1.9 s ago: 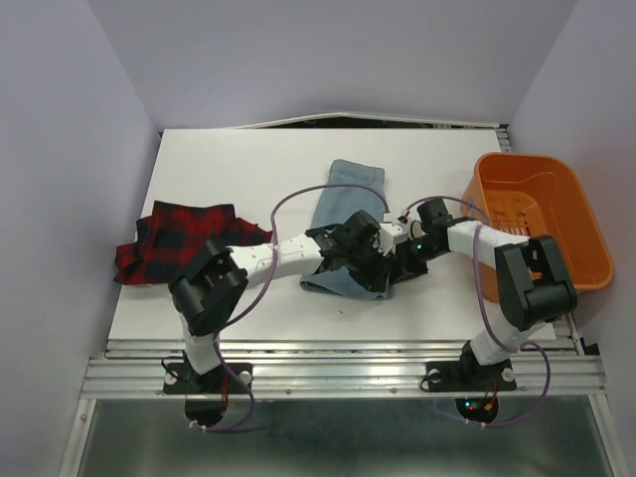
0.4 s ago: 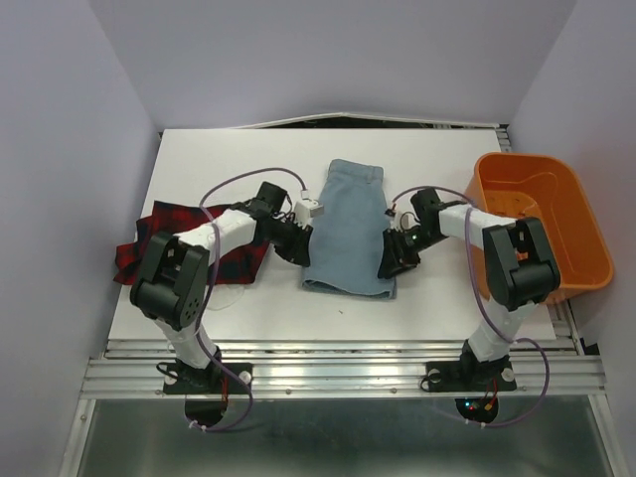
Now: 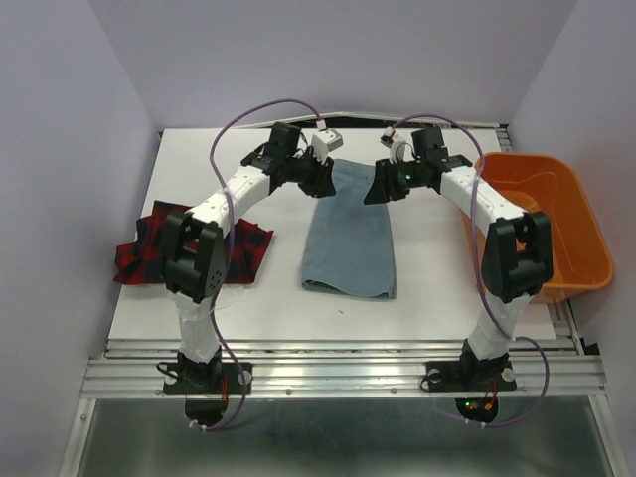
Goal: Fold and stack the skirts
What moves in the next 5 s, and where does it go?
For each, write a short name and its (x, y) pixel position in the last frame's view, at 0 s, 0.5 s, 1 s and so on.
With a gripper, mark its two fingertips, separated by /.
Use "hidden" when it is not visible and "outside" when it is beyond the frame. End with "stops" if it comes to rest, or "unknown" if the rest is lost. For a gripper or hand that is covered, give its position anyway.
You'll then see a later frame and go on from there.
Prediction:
light blue denim skirt: (350, 235) (350, 233) (333, 241) (334, 247) (337, 253) (341, 245) (339, 240) (337, 243) stops
robot's left gripper: (333, 190)/(336, 193) (333, 202)/(336, 203) (330, 184)/(339, 189) (309, 178)/(320, 186) (318, 260)/(325, 266) (327, 214)/(335, 219) (327, 191)/(336, 199) (312, 229)/(321, 235) (332, 204)/(342, 213) (335, 212)/(351, 240) (366, 294)/(373, 325)
robot's right gripper: (365, 202)/(372, 200) (359, 207)/(366, 206) (357, 255)/(364, 253) (357, 167)/(367, 163) (359, 196)/(369, 190) (405, 232)/(411, 229) (390, 233)/(398, 230) (389, 254)/(401, 252) (385, 275)/(396, 279) (385, 263)/(400, 268) (378, 213)/(389, 216)

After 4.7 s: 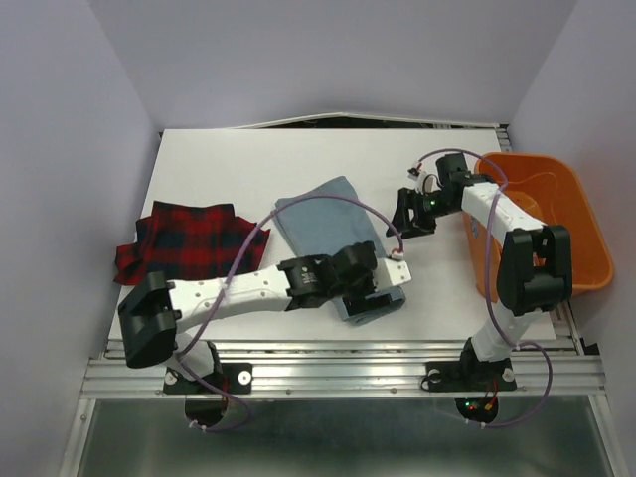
light blue denim skirt: (339, 246) (339, 246) (339, 246) (341, 254) (349, 274) (355, 287) (351, 290) (350, 289) (348, 286) (345, 278) (343, 276)
robot's left gripper: (357, 262)/(368, 295) (368, 300)/(374, 328) (371, 312)/(371, 312) (376, 299)/(376, 299) (374, 322)/(374, 322) (371, 313)/(371, 313) (361, 269)/(361, 269) (348, 256)/(348, 256) (348, 254)/(348, 254) (341, 245)/(341, 245) (343, 249)/(343, 249)
robot's right gripper: (386, 234)/(400, 237) (368, 217)/(378, 219) (347, 242)/(356, 243) (353, 264)/(360, 262) (344, 237)/(351, 233) (335, 246)/(342, 242) (336, 266)/(340, 264) (336, 267)/(339, 265) (336, 267)/(341, 265) (331, 252)/(341, 249) (325, 232)/(338, 232)

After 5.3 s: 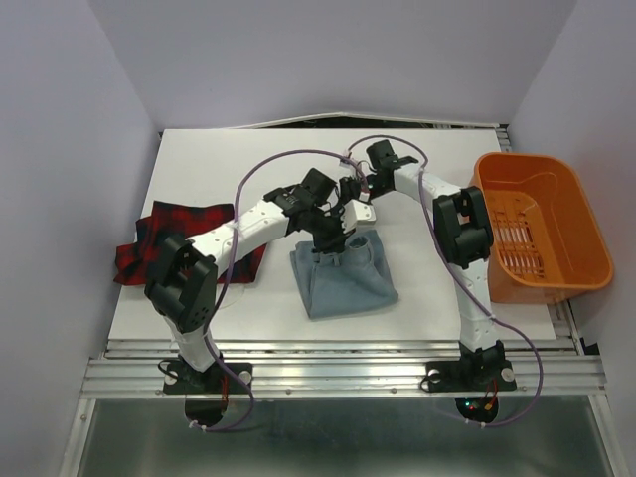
light blue denim skirt: (344, 276) (343, 273) (343, 270) (343, 270) (344, 274) (344, 274) (344, 274) (341, 267) (342, 253) (344, 250) (352, 249)
robot's left gripper: (343, 250)/(343, 250) (339, 236)/(339, 236) (335, 234)/(339, 242) (335, 234)/(339, 244) (332, 227)/(341, 248) (327, 208)/(343, 226) (333, 241)/(333, 241) (328, 255)/(328, 255) (327, 227)/(336, 231) (319, 239)/(329, 244) (311, 231)/(326, 238)
robot's right gripper: (334, 222)/(338, 222) (340, 248)/(340, 248) (340, 247)/(340, 247) (351, 220)/(356, 221) (386, 195)/(392, 195) (363, 239)/(365, 238) (350, 257)/(352, 257) (370, 252)/(371, 252) (364, 240)/(374, 238) (362, 261)/(372, 259) (371, 264)/(383, 262)

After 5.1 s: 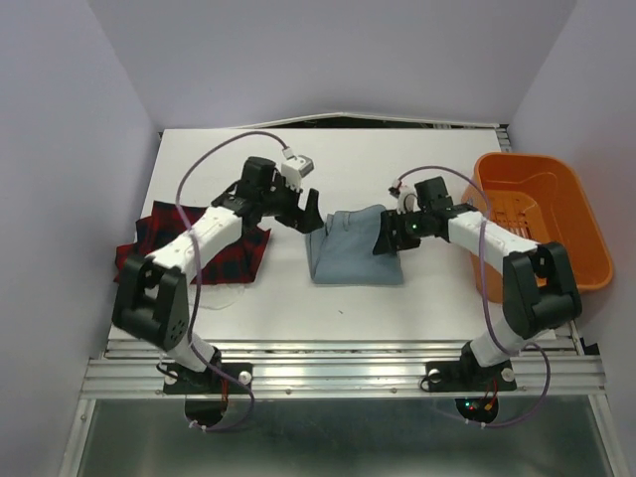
light blue denim skirt: (354, 248) (355, 250) (355, 250) (352, 250) (349, 248) (347, 245) (345, 243) (344, 241) (340, 240) (319, 236) (298, 232)
robot's left gripper: (299, 209)/(321, 221) (244, 181)/(274, 181) (239, 205)/(268, 202) (241, 217)/(269, 214) (273, 248)/(295, 247) (295, 249)/(316, 248) (304, 244)/(326, 242) (320, 244)/(337, 240) (328, 245)/(329, 244) (316, 230)/(319, 230) (297, 231)/(299, 233)
robot's right gripper: (373, 251)/(387, 249) (324, 216)/(340, 212) (308, 242)/(323, 236) (309, 239)/(315, 237) (311, 236)/(311, 236) (313, 226)/(313, 226) (311, 219)/(311, 219) (314, 215)/(314, 215) (311, 215)/(322, 216) (356, 172)/(383, 175) (362, 188)/(390, 188)

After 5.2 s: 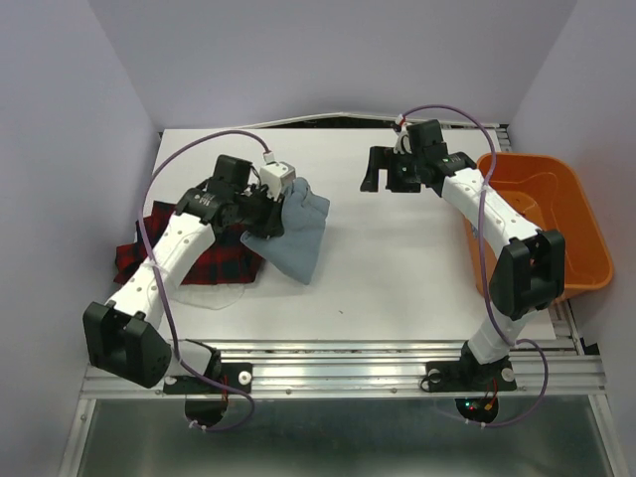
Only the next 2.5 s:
light blue denim skirt: (290, 231) (241, 215) (208, 230) (191, 234) stops
robot's left gripper: (281, 229)/(283, 231) (237, 214)/(239, 215) (189, 235)/(191, 236) (168, 243)/(177, 244) (116, 211)/(154, 218) (203, 151)/(233, 171)
robot's right gripper: (362, 188)/(390, 189) (358, 195)/(385, 196) (357, 196)/(384, 197) (357, 196)/(384, 197) (359, 199)/(386, 198) (376, 201)/(404, 195)

